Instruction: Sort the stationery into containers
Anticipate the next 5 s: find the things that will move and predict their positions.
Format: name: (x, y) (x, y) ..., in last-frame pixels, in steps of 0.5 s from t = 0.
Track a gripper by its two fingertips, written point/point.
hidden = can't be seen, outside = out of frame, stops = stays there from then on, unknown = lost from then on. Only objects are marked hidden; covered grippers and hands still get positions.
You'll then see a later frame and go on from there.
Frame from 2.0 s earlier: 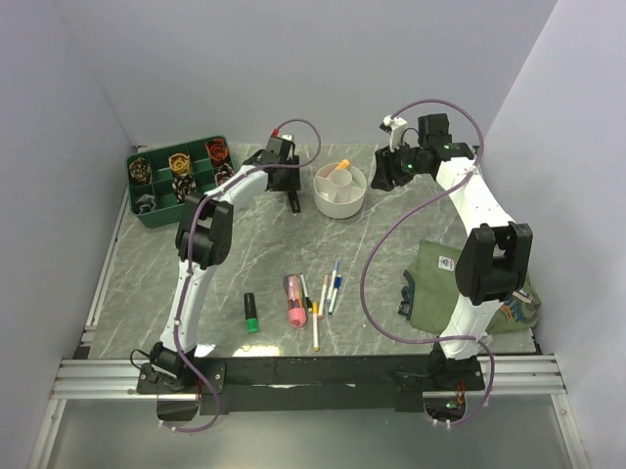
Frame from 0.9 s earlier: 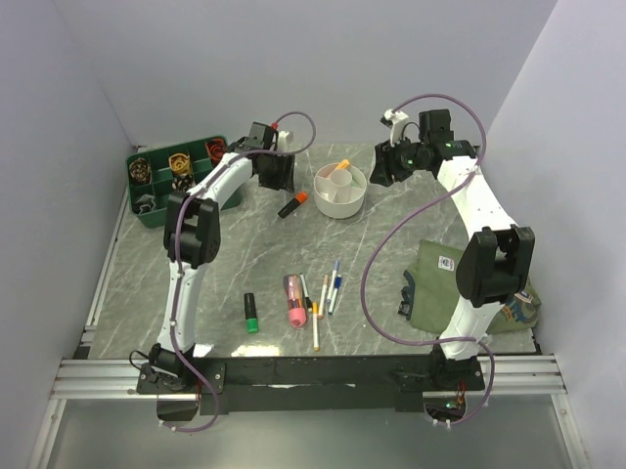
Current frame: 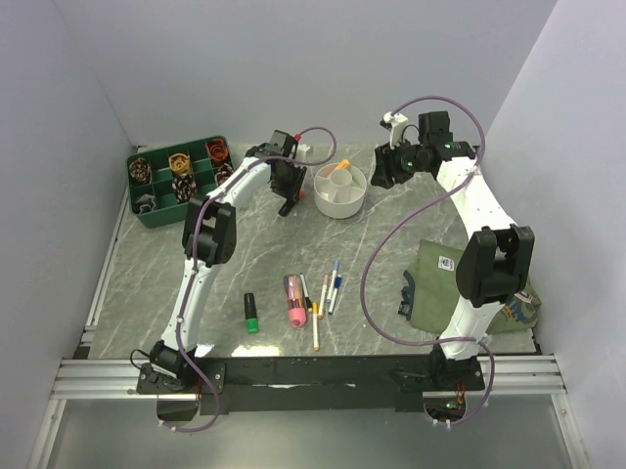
black highlighter with orange cap: (291, 204) (286, 196) (334, 126) (334, 148) (334, 159) (331, 166) (326, 175) (324, 179) stops
robot's left gripper: (291, 200)/(298, 203) (284, 191)/(291, 193) (334, 121)/(339, 126) (337, 148)/(341, 152) (335, 154)/(339, 157) (318, 158)/(327, 165) (269, 191)/(285, 202) (247, 260)/(235, 284) (251, 292)/(234, 313) (257, 300)/(241, 317) (256, 309)/(246, 318)
robot's right gripper: (372, 182)/(383, 175) (371, 184)/(382, 177) (371, 185)/(382, 178) (373, 190)/(385, 183) (373, 192)/(384, 185) (371, 193)/(382, 186) (364, 191)/(374, 183) (368, 199)/(378, 190) (373, 213)/(383, 203) stops

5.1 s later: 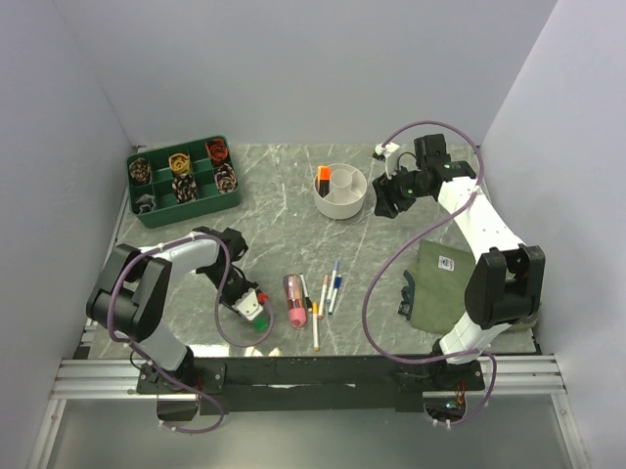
black highlighter with green cap: (252, 312) (267, 279) (306, 180) (328, 133) (330, 155) (333, 159) (333, 162) (332, 165) (332, 164) (327, 162) (328, 176)
robot's left gripper: (255, 311)/(249, 318) (266, 291)/(260, 298) (320, 154)/(320, 163) (330, 133)/(334, 137) (331, 153)/(334, 155) (335, 161)/(337, 163) (334, 162)/(336, 164) (333, 165)/(336, 167) (335, 164)/(338, 166) (301, 163)/(315, 172) (273, 168)/(292, 179)
robot's right gripper: (375, 213)/(386, 203) (377, 214)/(388, 204) (376, 209)/(386, 199) (375, 204)/(386, 195) (353, 147)/(364, 143) (349, 149)/(360, 148) (328, 158)/(341, 158) (330, 146)/(346, 146) (330, 154)/(332, 153) (321, 149)/(324, 149) (321, 162)/(325, 161)

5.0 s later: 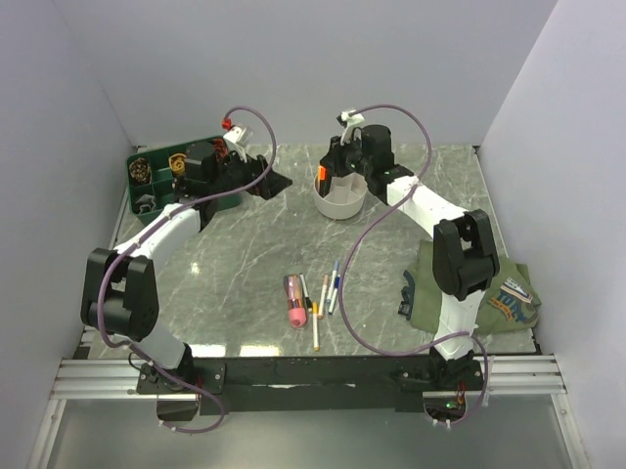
black highlighter with orange cap: (323, 182) (323, 182) (323, 182) (323, 181) (325, 180) (332, 175) (338, 174) stops
robot's left gripper: (272, 169)/(291, 181) (271, 176)/(291, 186) (267, 176)/(287, 184) (266, 176)/(286, 184) (265, 177)/(285, 184) (259, 175)/(283, 185) (311, 231)/(327, 249) (326, 261)/(336, 269) (328, 267)/(337, 272) stops
robot's right gripper: (321, 161)/(324, 160) (318, 155)/(321, 153) (317, 165)/(320, 163) (314, 169)/(318, 167) (312, 178)/(322, 172) (317, 155)/(332, 146) (371, 171)/(389, 165) (402, 205)/(420, 202) (406, 213)/(424, 212) stops

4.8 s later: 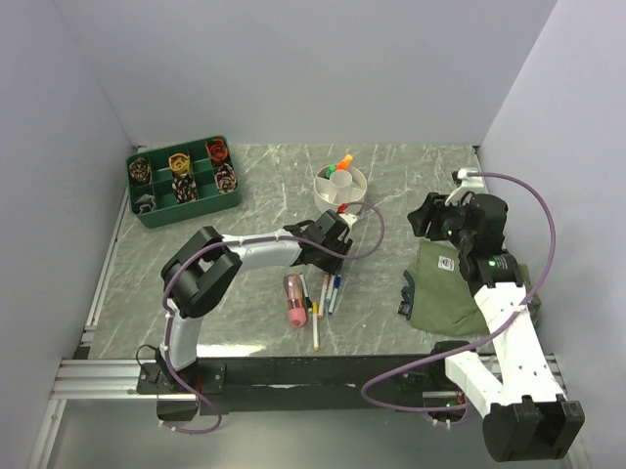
white pen with light blue cap: (333, 279) (329, 261) (327, 220) (328, 185) (332, 175) (327, 178) (322, 188) stops
white pen with peach cap: (323, 295) (309, 290) (308, 289) (308, 288) (308, 288) (308, 288) (308, 288) (308, 288) (309, 288) (310, 289) (314, 289)
robot's left gripper: (330, 265)/(340, 270) (340, 265)/(340, 265) (341, 214)/(341, 214) (337, 164)/(337, 165) (344, 153)/(344, 153) (335, 156)/(335, 156) (321, 155)/(330, 159) (302, 155)/(320, 163) (294, 272)/(310, 284) (298, 274)/(310, 287) (307, 270)/(318, 280)
robot's right gripper: (410, 214)/(427, 214) (415, 212)/(432, 212) (419, 198)/(436, 198) (423, 191)/(440, 191) (425, 194)/(442, 193) (423, 192)/(440, 191) (421, 192)/(438, 192) (420, 195)/(437, 194) (413, 208)/(429, 210) (410, 220)/(426, 223) (410, 221)/(426, 223)

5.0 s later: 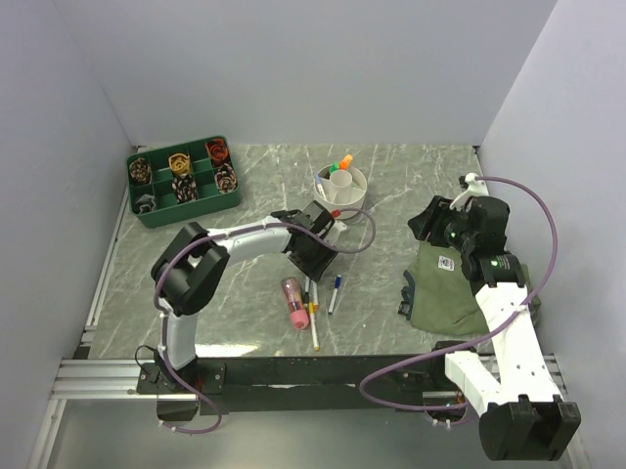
white pen with peach cap: (314, 289) (314, 289) (314, 289) (308, 289) (332, 261) (326, 205) (322, 172) (325, 177) (326, 186) stops
white pen with yellow cap: (313, 326) (313, 326) (313, 326) (303, 330) stops
clear pencil tube with pink cap: (294, 303) (293, 304) (294, 303) (278, 308) (257, 314) (232, 326) (216, 334) stops
robot's left gripper: (307, 270)/(318, 280) (314, 266)/(322, 274) (312, 267)/(321, 275) (319, 275)/(322, 277) (345, 262)/(345, 262) (330, 178)/(331, 178) (336, 150)/(336, 150) (336, 156)/(336, 156) (328, 162)/(333, 170) (300, 161)/(306, 191) (301, 271)/(311, 282)
robot's right gripper: (410, 221)/(426, 223) (410, 221)/(425, 224) (410, 221)/(425, 224) (411, 221)/(426, 223) (411, 220)/(427, 223) (414, 211)/(430, 213) (419, 202)/(436, 203) (420, 201)/(437, 201) (419, 202)/(436, 201) (416, 199)/(433, 198) (408, 216)/(425, 216)

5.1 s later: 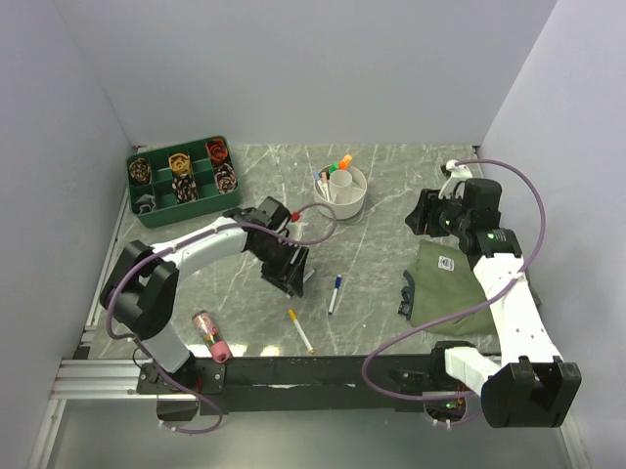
white pen with yellow cap: (301, 331) (301, 331) (304, 329) (301, 331) (298, 330) (307, 288) (325, 203) (328, 173) (328, 168) (328, 172) (327, 176)
robot's left gripper: (288, 290)/(303, 294) (289, 319)/(306, 318) (297, 315)/(310, 315) (299, 321)/(308, 323) (302, 327)/(302, 327) (312, 279)/(312, 279) (328, 189)/(328, 189) (334, 159)/(335, 159) (334, 160)/(334, 160) (331, 164)/(332, 164) (327, 169)/(328, 169)
robot's right gripper: (407, 219)/(423, 218) (404, 229)/(421, 228) (403, 235)/(420, 234) (401, 236)/(417, 234) (402, 235)/(418, 232) (404, 214)/(420, 211) (408, 205)/(425, 203) (409, 208)/(426, 205) (408, 209)/(424, 206) stops

